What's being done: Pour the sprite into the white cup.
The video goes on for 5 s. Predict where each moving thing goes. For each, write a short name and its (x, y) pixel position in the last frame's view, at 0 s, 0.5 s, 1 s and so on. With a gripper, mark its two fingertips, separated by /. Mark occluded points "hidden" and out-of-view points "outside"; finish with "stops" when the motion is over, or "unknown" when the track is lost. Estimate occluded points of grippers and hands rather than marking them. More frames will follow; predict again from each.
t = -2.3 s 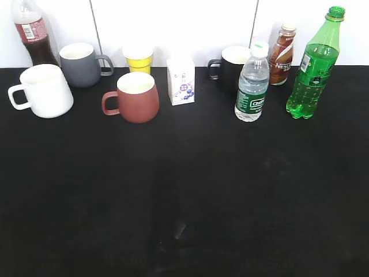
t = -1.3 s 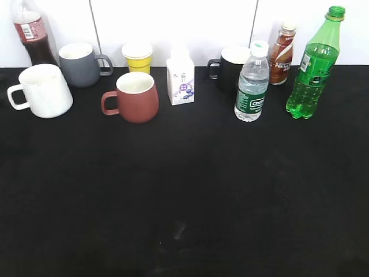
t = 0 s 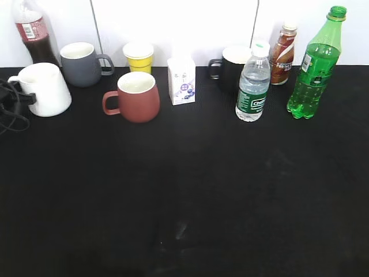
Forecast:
white mug: (43, 89) (44, 87) (46, 84) (92, 113) (94, 114) (94, 114) (94, 114) (96, 117) (98, 121) (100, 127) (101, 134)
green Sprite bottle: (315, 68) (315, 68) (315, 68) (315, 68) (315, 68) (314, 66) (312, 65) (276, 27) (194, 13) (157, 38) (161, 59)
robot's left gripper: (17, 87)/(19, 87) (23, 104)/(25, 105) (18, 71)/(21, 71) (76, 90)/(78, 91) (76, 90)/(78, 91) (77, 90)/(79, 91) (76, 90)/(78, 91) (76, 90)/(79, 91) (84, 97)/(86, 98) (89, 102)/(91, 103) (91, 104)/(93, 105)
robot's right gripper: outside outside outside outside (339, 98)/outside (296, 89)/(326, 88) (289, 90)/(311, 89) (306, 6)/outside (182, 43)/(199, 21) (180, 57)/(183, 29) (185, 51)/(184, 23)

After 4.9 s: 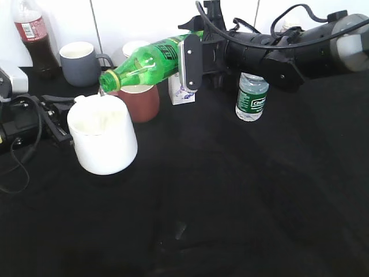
white mug: (101, 134) (101, 133) (100, 132) (100, 132) (100, 131) (97, 126) (54, 88) (56, 87) (62, 88) stops
green Sprite bottle: (161, 59) (159, 56) (157, 53) (157, 53) (155, 44) (152, 25) (180, 2) (178, 4) (178, 4) (249, 4) (343, 11)
robot's left gripper: (91, 104)/(93, 105) (91, 103)/(93, 105) (88, 102)/(91, 103) (88, 102)/(91, 104) (88, 103)/(91, 104) (84, 99)/(87, 100) (19, 74)/(22, 74) (30, 73)/(33, 73) (29, 84)/(41, 82) (3, 78)/(21, 78) (4, 59)/(22, 62)
robot's right gripper: (186, 53)/(184, 25) (185, 44)/(183, 17) (184, 41)/(183, 13) (184, 40)/(183, 12) (184, 39)/(182, 12) (174, 32)/(183, 4) (160, 11)/(181, 1) (157, 14)/(178, 3) (157, 14)/(177, 4) outside (325, 22)/(344, 22)

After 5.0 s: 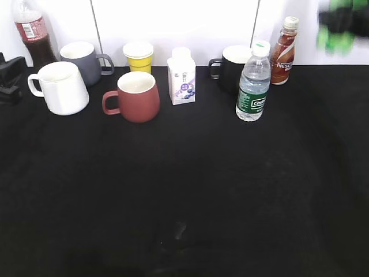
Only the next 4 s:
green Sprite bottle: (345, 5) (325, 53) (320, 61) stops
robot's left gripper: (3, 58)/(22, 62) (9, 61)/(28, 65) (12, 120)/(31, 121) outside outside stops
robot's right gripper: (326, 12)/(345, 12) (304, 82)/(320, 81) (320, 100)/(349, 101) (361, 151)/outside outside stops

